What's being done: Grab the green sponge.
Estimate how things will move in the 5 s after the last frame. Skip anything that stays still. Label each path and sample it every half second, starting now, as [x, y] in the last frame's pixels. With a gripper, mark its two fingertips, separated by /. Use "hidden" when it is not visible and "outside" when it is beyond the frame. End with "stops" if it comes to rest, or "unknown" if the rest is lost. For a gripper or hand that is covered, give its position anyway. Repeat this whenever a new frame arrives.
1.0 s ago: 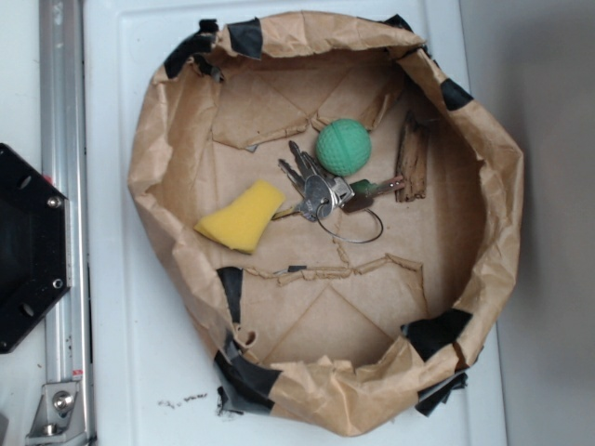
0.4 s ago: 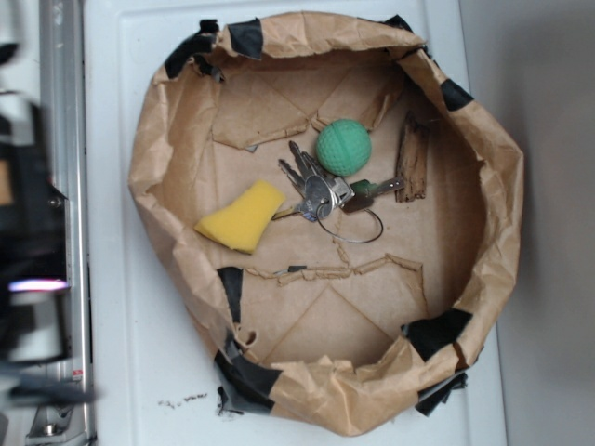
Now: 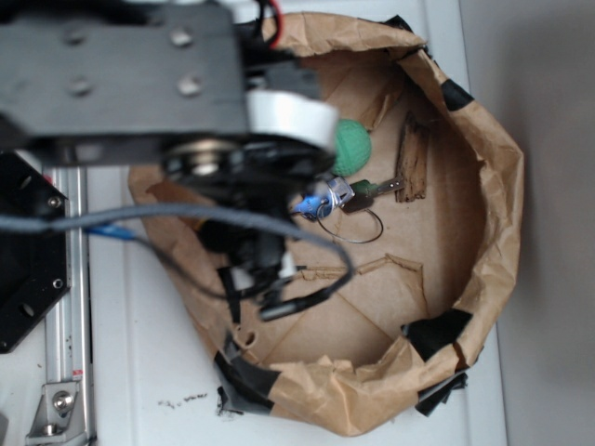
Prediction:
bunch of keys on a ring: [331, 192] [331, 192] [331, 192] [337, 188] [341, 186] hidden [341, 186] stops
black robot gripper: [249, 243]/[262, 130] [275, 235]/[290, 137] [303, 227]/[320, 141] [341, 227]/[351, 143] [374, 229]/[379, 144] [337, 224]/[346, 140] [275, 210]/[288, 123] [260, 203]/[272, 116] [240, 193]/[251, 108] [253, 221]/[266, 133] [266, 226]/[279, 139]

